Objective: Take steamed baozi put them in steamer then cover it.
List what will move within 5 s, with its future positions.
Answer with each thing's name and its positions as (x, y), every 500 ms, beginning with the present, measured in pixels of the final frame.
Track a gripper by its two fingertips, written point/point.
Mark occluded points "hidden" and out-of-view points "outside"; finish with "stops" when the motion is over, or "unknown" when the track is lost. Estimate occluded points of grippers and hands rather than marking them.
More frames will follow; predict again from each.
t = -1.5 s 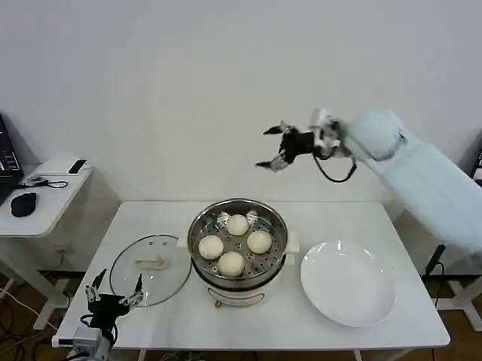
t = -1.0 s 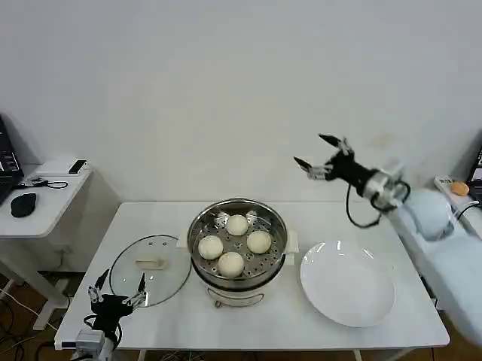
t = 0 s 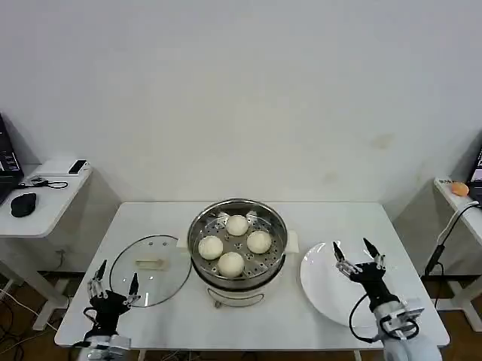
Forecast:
glass lid with cream handle: (151, 270) (151, 270) (151, 270) (151, 270) (151, 270) (151, 269) (148, 267) (143, 264) (127, 261) (103, 258) (111, 244)
robot's left gripper: (112, 261)/(139, 271) (133, 261)/(146, 278) (145, 254)/(151, 272) (147, 245)/(151, 262) (146, 240)/(152, 258) (146, 238)/(153, 252) (152, 248)/(152, 248) (149, 246)/(149, 246) (130, 242)/(130, 242) (103, 238)/(103, 238) (107, 218)/(107, 218)
robot's right gripper: (338, 238)/(363, 235) (335, 242)/(361, 240) (336, 251)/(363, 249) (340, 253)/(367, 251) (341, 255)/(368, 254) (337, 260)/(365, 258) (335, 261)/(363, 260) (335, 260)/(362, 258) (332, 255)/(359, 253) (331, 250)/(357, 248) (335, 247)/(361, 246)

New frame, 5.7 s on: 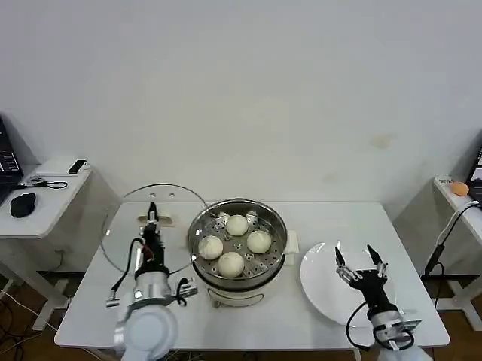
glass lid with cream handle: (154, 230) (193, 227) (220, 231) (236, 236) stops
robot's left gripper: (154, 206)/(154, 206) (190, 202)/(190, 202) (222, 205)/(222, 205) (238, 211)/(238, 211) (245, 215)/(245, 215) (242, 214)/(242, 214) (244, 215)/(244, 215) (242, 205)/(245, 225) (235, 206)/(240, 226) (216, 208)/(226, 229) (159, 215)/(184, 232)
robot's right gripper: (339, 244)/(366, 242) (346, 240)/(373, 240) (347, 238)/(373, 237) (341, 236)/(367, 236) (340, 236)/(365, 235) (341, 237)/(366, 236) (341, 237)/(366, 237) (341, 237)/(367, 237) (342, 238)/(367, 238) (341, 239)/(367, 238) (332, 244)/(357, 244)

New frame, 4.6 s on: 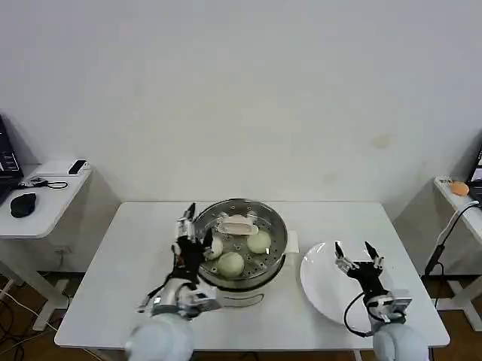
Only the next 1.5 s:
robot's left gripper: (207, 207)/(220, 228) (147, 223)/(174, 238) (113, 256)/(143, 263) (114, 264)/(144, 270)
robot's right gripper: (340, 239)/(366, 239) (331, 245)/(356, 244) (329, 251)/(353, 251) (329, 253)/(354, 253)

